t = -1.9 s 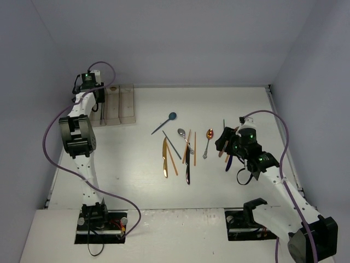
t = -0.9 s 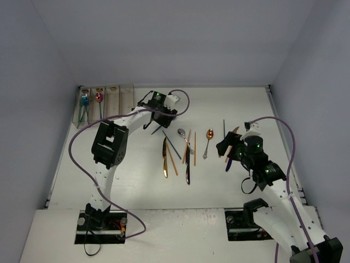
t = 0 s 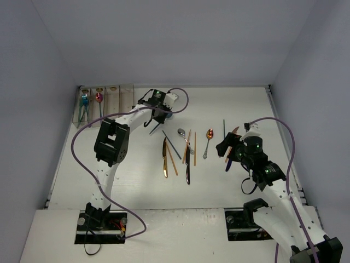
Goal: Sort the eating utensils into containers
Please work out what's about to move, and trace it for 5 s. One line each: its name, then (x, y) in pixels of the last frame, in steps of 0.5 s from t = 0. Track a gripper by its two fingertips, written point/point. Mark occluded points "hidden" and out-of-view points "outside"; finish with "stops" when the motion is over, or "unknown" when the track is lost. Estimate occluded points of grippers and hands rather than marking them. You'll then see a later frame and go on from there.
blue spoon: (163, 121) (107, 92) (98, 105) (98, 107) hidden (98, 108) stops
copper spoon with silver handle: (208, 142) (208, 142) (208, 142) (208, 142) (208, 142) (208, 142) (205, 140) (199, 126) (196, 126) (189, 123) (179, 121)
robot's left gripper: (162, 120)/(163, 120) (104, 88)/(104, 88) (99, 103)/(99, 103) (94, 100)/(102, 98) (117, 105)/(130, 103) (127, 128)/(141, 128) (143, 133)/(156, 135) (170, 130)/(183, 135) (188, 132)/(199, 137) (194, 138)/(194, 138) (169, 128)/(169, 128)
robot's right gripper: (218, 146)/(231, 149) (217, 149)/(230, 152) (217, 150)/(230, 153) (216, 146)/(229, 149) (204, 143)/(214, 144) (204, 142)/(210, 143) (205, 139)/(205, 139) (198, 122)/(198, 122) (196, 125)/(196, 125) (195, 124)/(196, 125) (195, 123)/(209, 127)

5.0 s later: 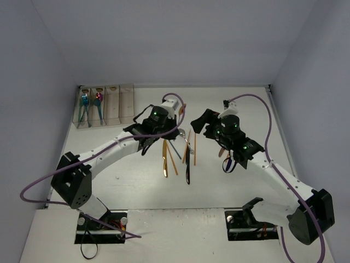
copper spoon with silver handle: (179, 121) hidden (97, 106) stops
silver spoon: (185, 140) (185, 140) (185, 140) (185, 140) (185, 140) (185, 140) (185, 140) (185, 140) (185, 139) (185, 135) (187, 125)
orange chopstick: (186, 146) (186, 146) (186, 146) (186, 146) (186, 146) (186, 146) (186, 146) (186, 146) (185, 147) (180, 148) (180, 148)
robot's left gripper: (178, 132)/(178, 132) (116, 104)/(116, 104) (96, 108)/(96, 108) (93, 112)/(100, 112) (115, 100)/(129, 98) (166, 129)/(179, 128) (176, 136)/(186, 135) (178, 136)/(186, 135) (181, 136)/(184, 135) (184, 132)/(184, 132) (187, 119)/(187, 119)
robot's right gripper: (193, 123)/(205, 127) (207, 129)/(224, 134) (210, 133)/(228, 137) (211, 135)/(228, 139) (210, 137)/(228, 140) (212, 137)/(230, 140) (213, 141)/(231, 143) (213, 143)/(231, 146) (214, 145)/(231, 148) stops

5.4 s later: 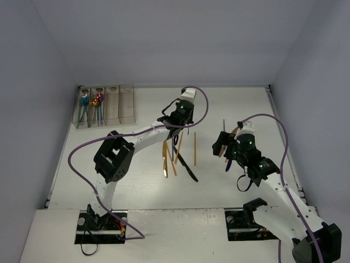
silver spoon: (188, 118) (124, 93) (96, 107) stops
gold knife: (165, 157) (165, 157) (165, 157) (165, 157) (165, 157) (165, 157) (165, 157) (165, 157) (165, 157) (162, 154) (137, 126)
robot's left gripper: (188, 112)/(188, 112) (125, 89)/(125, 89) (95, 99)/(95, 99) (94, 102)/(100, 102) (103, 96)/(112, 95) (148, 136)/(157, 136) (164, 153)/(171, 153) (164, 158)/(168, 158) (165, 159)/(169, 159) (161, 157)/(162, 157) (136, 126)/(137, 126)

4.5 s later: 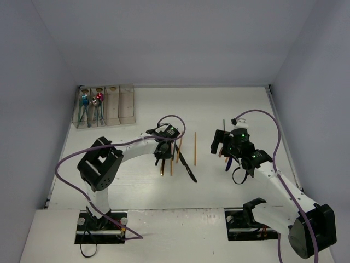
gold knife: (164, 156) (139, 128) (110, 101) (110, 104) (110, 108) (110, 109) (110, 109) hidden hidden hidden (110, 109)
robot's left gripper: (163, 157)/(164, 157) (140, 132)/(141, 132) (110, 102)/(111, 101) (109, 103)/(110, 103) (107, 103)/(116, 102) (115, 86)/(127, 85) (122, 119)/(134, 120) (124, 122)/(136, 123) stops
robot's right gripper: (212, 146)/(230, 149) (212, 146)/(230, 149) (212, 147)/(230, 149) (212, 148)/(230, 151) (217, 147)/(235, 152) (230, 148)/(242, 155) (232, 153)/(239, 157) (232, 154)/(237, 157) (232, 154)/(236, 155) (233, 155)/(235, 156) (232, 157)/(235, 158)

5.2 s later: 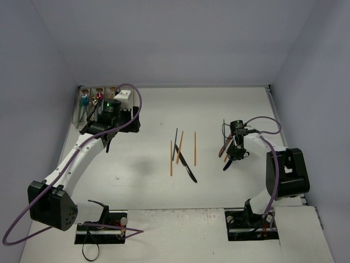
dark blue knife: (234, 153) (235, 153) (231, 140) (215, 124) (203, 120) (198, 119) (174, 116) (148, 109) (113, 98) (112, 104) (113, 106)
robot's left gripper: (127, 123)/(138, 124) (127, 124)/(139, 125) (146, 126)/(157, 128) (182, 136)/(191, 139) (195, 140)/(203, 144) (196, 139)/(197, 140) (189, 143)/(189, 143) (137, 125)/(138, 125) (112, 109)/(112, 109) (109, 115)/(109, 115) (110, 116)/(111, 116)
robot's right gripper: (232, 158)/(234, 159) (233, 158)/(234, 158) (229, 139)/(230, 139) (211, 127)/(212, 128) (200, 125)/(201, 125) (198, 125)/(199, 125) (195, 125)/(203, 129) (215, 124)/(224, 129) (213, 135)/(223, 138) (212, 138)/(222, 141) (212, 141)/(221, 145)

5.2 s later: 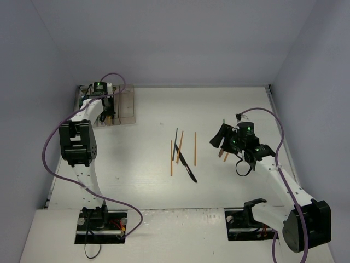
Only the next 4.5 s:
black knife: (185, 164) (185, 164) (185, 164) (185, 164) (185, 164) (188, 163) (192, 162) stops
robot's left gripper: (110, 115)/(111, 115) (106, 111)/(114, 110) (116, 114)/(131, 114) (111, 130)/(127, 129) (112, 131)/(128, 130) (116, 131)/(131, 131) (118, 131)/(133, 131) (124, 132)/(138, 132) stops
robot's right gripper: (212, 142)/(221, 146) (210, 146)/(220, 148) (185, 161)/(195, 157) (184, 167)/(190, 164) (185, 165)/(187, 164) (193, 163)/(195, 162) stops

